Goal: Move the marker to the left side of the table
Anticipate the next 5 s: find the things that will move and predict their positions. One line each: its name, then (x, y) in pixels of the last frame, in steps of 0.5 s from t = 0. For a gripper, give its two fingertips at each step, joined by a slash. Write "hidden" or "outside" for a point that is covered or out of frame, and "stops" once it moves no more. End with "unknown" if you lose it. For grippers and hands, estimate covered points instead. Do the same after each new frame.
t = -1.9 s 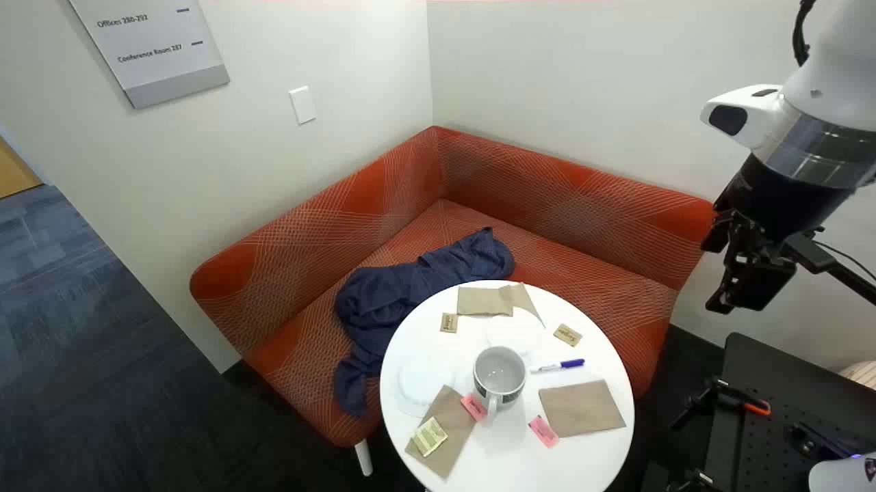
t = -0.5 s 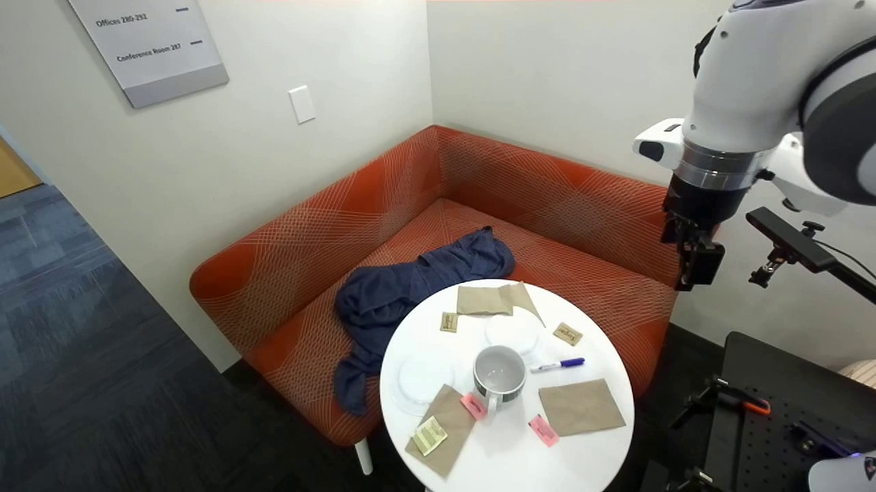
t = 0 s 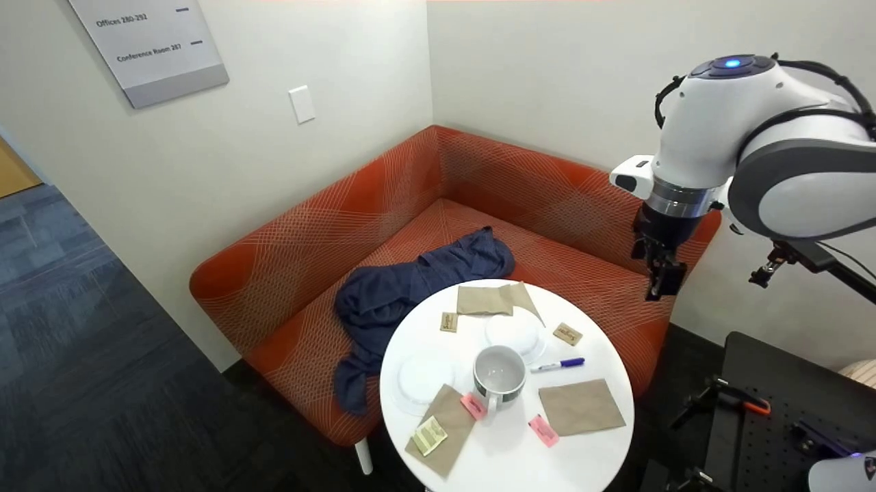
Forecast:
gripper: (636, 259)/(650, 297) (615, 292)/(625, 329) (607, 316)/(618, 352) (606, 316)/(617, 351) (594, 324)/(612, 359) (582, 321)/(601, 353) (567, 322)/(583, 351) (563, 327)/(577, 355) (560, 334)/(574, 363) (553, 337)/(565, 366) (551, 342)/(560, 369)

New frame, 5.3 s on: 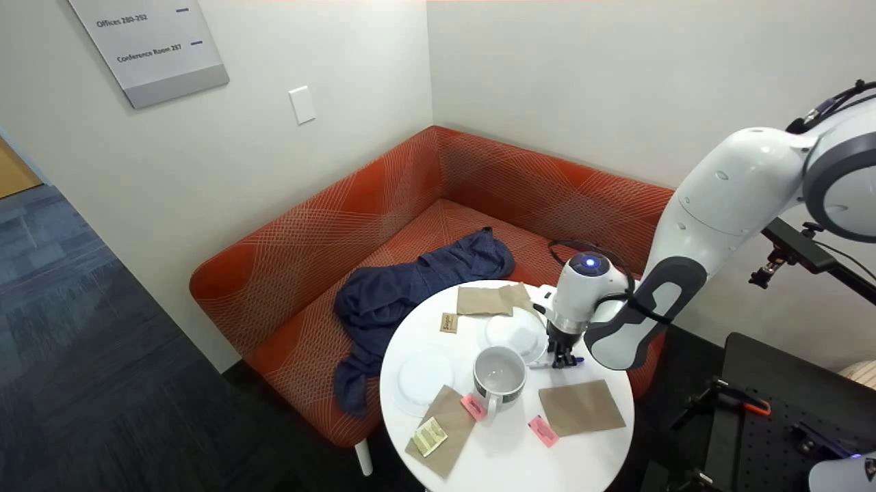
white marker with blue cap: (557, 364) (555, 357) (555, 348) (559, 340) (562, 362) (564, 401) (561, 421) (549, 434) (540, 446) (533, 453) (525, 455)
gripper: (551, 350)/(556, 365) (552, 355)/(553, 360) (552, 347)/(554, 351) (558, 331)/(559, 336) (557, 358)/(559, 364) (559, 399)/(562, 406) (557, 418)/(560, 425) (540, 425)/(543, 432) (536, 445)/(539, 452) (528, 451)/(531, 457) (518, 449)/(524, 465)

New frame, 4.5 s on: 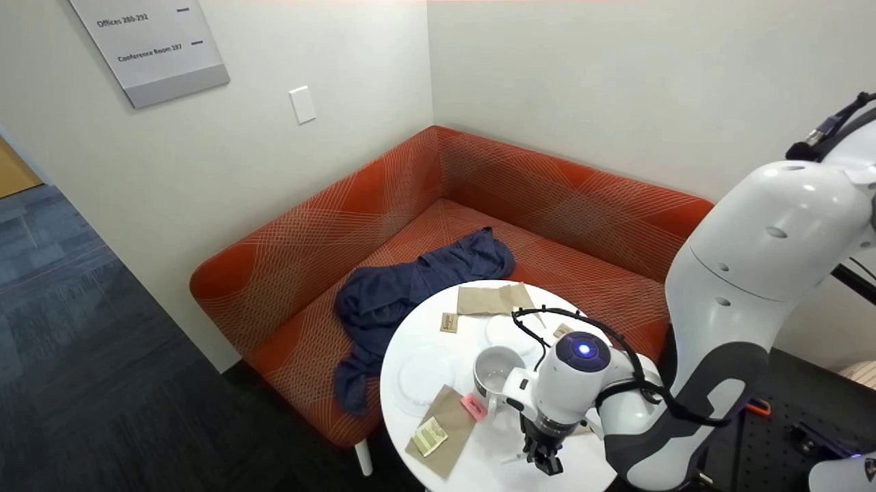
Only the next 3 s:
gripper: (527, 451)/(530, 457) (517, 448)/(524, 466) (509, 430)/(524, 473) (510, 432)/(528, 479) (525, 421)/(545, 472) (564, 432)/outside (567, 370)/(579, 424)

